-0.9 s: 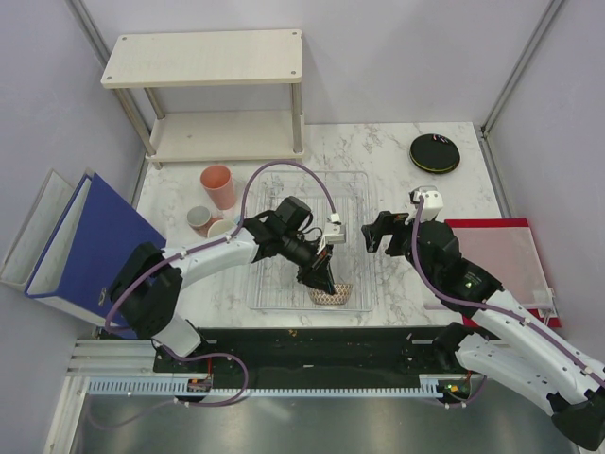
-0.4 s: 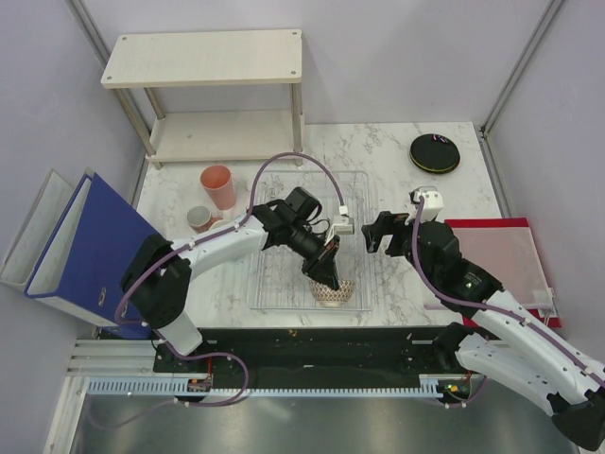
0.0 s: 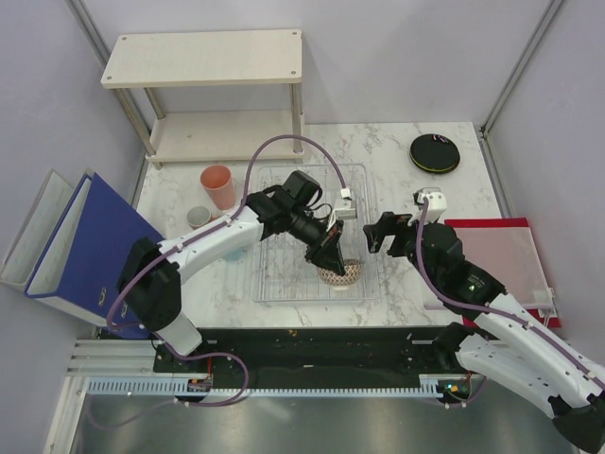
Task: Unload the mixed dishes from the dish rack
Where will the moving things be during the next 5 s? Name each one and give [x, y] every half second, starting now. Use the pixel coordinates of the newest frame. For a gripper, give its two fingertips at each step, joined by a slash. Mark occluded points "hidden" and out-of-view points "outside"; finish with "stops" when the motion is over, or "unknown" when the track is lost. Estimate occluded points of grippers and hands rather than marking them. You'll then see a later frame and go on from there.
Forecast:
patterned bowl: [340, 272] [339, 221] [322, 228] [324, 225] [331, 232] [336, 237] [343, 234] [377, 193] [418, 157] [406, 170] [403, 174]
robot's left gripper: [344, 272]/[344, 273] [341, 234]/[341, 234] [333, 251]/[333, 251] [338, 250]/[338, 250] [343, 258]/[343, 259] [346, 263]/[346, 263] [346, 265]/[346, 266] [321, 216]/[341, 247] [293, 221]/[324, 239] [283, 236]/[313, 253] [286, 236]/[316, 254]
robot's right gripper: [366, 226]/[398, 224] [381, 207]/[413, 212] [358, 217]/[391, 216] [351, 227]/[381, 223] [352, 220]/[383, 217] [351, 229]/[361, 228] [354, 233]/[354, 233] [396, 201]/[396, 201] [438, 181]/[438, 181] [423, 190]/[423, 190] [414, 183]/[427, 193]

